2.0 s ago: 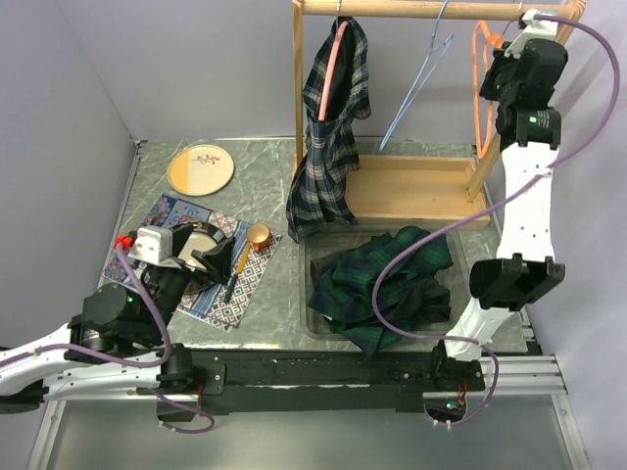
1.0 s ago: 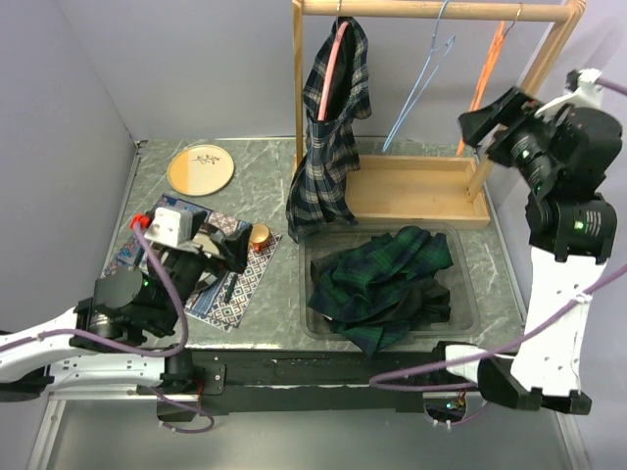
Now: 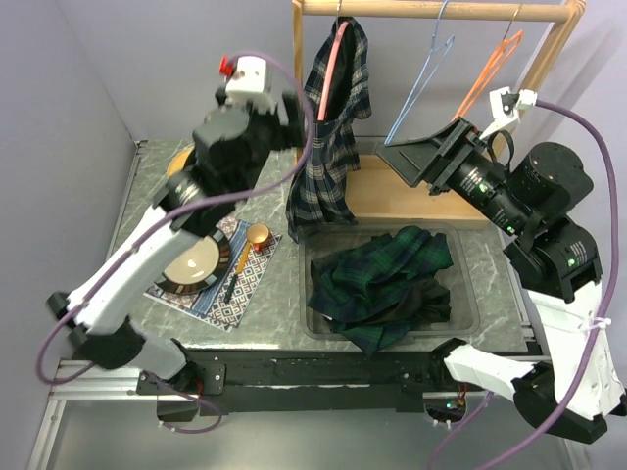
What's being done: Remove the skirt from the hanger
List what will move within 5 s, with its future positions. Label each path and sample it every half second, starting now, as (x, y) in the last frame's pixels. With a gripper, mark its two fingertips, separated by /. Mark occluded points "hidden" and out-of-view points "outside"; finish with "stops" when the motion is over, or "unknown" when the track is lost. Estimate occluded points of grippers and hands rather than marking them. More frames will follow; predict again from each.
navy and white plaid skirt: (328, 137) (329, 137) (330, 137) (336, 133) (343, 124) (341, 124) (327, 139) (308, 154) (289, 157) (279, 157) (294, 167)
pink hanger: (332, 70) (333, 71) (335, 71) (347, 69) (353, 61) (348, 60) (333, 67) (303, 83) (268, 92) (252, 94) (231, 109)
robot's left gripper: (265, 106)/(304, 108) (307, 72)/(340, 76) (331, 90)/(340, 91) (341, 87)/(344, 88) (347, 77)/(350, 78) (343, 75)/(346, 76) (329, 82)/(332, 83) (295, 96)/(298, 97) (255, 109)/(258, 109) (245, 106)/(247, 106) (223, 117)/(226, 117)
robot's right gripper: (378, 144)/(396, 149) (379, 144)/(400, 145) (382, 146)/(407, 146) (388, 144)/(415, 145) (387, 142)/(414, 143) (390, 140)/(419, 141) (391, 146)/(419, 147) (363, 169)/(390, 166) (263, 206)/(295, 195) (227, 231)/(255, 220) (310, 235)/(310, 235)

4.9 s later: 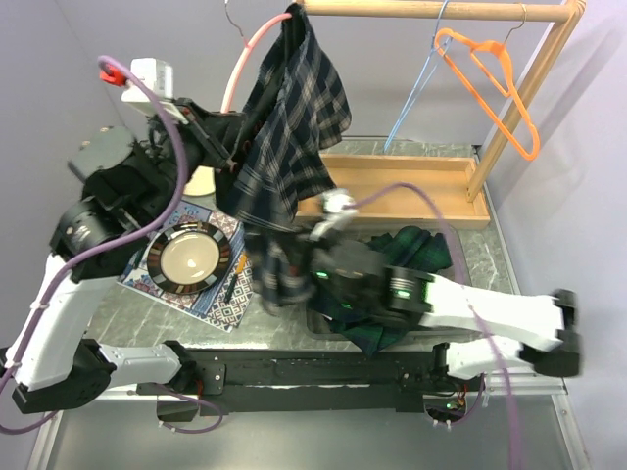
navy and white plaid skirt: (280, 156) (334, 200) (417, 234) (405, 255) (370, 271) (360, 278) (357, 283) (357, 285) (362, 288) (361, 284) (360, 282)
pink hanger: (241, 102) (201, 130) (174, 161) (186, 176) (206, 169) (209, 159) (207, 159) (217, 167) (235, 155) (276, 150) (311, 105)
robot's left gripper: (236, 111)/(239, 111) (173, 156)/(175, 157) (133, 203)/(134, 205) (161, 202)/(163, 202) (197, 183)/(200, 184) (199, 172)/(202, 172) (196, 174)/(199, 174) (208, 180)/(211, 181) (224, 165)/(227, 166) (274, 153)/(277, 153) (309, 107)/(312, 107)
robot's right gripper: (280, 234)/(280, 234) (375, 212)/(375, 212) (435, 152)/(435, 152) (419, 180)/(419, 180) (364, 237)/(364, 237) (357, 282)/(371, 286) (366, 236)/(400, 247) (345, 234)/(380, 235) (389, 243)/(389, 243) (417, 251)/(417, 251) (395, 270)/(404, 272)

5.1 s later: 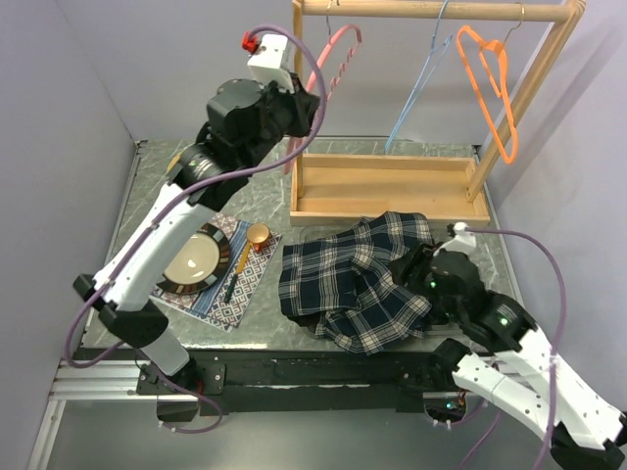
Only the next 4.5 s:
navy and white plaid skirt: (360, 282) (360, 282) (360, 282) (360, 283) (363, 287) (377, 290) stops
pink hanger: (320, 88) (338, 75) (337, 73) (343, 74) (343, 78) (343, 77) (352, 78) (355, 78) stops
robot's left gripper: (317, 97)/(319, 97) (339, 85)/(342, 86) (333, 84)/(347, 86) (286, 159)/(318, 165) (304, 275)/(326, 283) (344, 293)/(367, 303) (344, 290)/(369, 298) (335, 277)/(365, 283) (340, 274)/(370, 283) (311, 234)/(345, 246)
robot's right gripper: (389, 261)/(411, 268) (389, 250)/(416, 257) (391, 248)/(418, 254) (369, 228)/(400, 240) (369, 219)/(398, 232) (389, 226)/(389, 226) (393, 268)/(393, 268) (387, 270)/(387, 270) (388, 254)/(405, 265) (419, 227)/(448, 240)

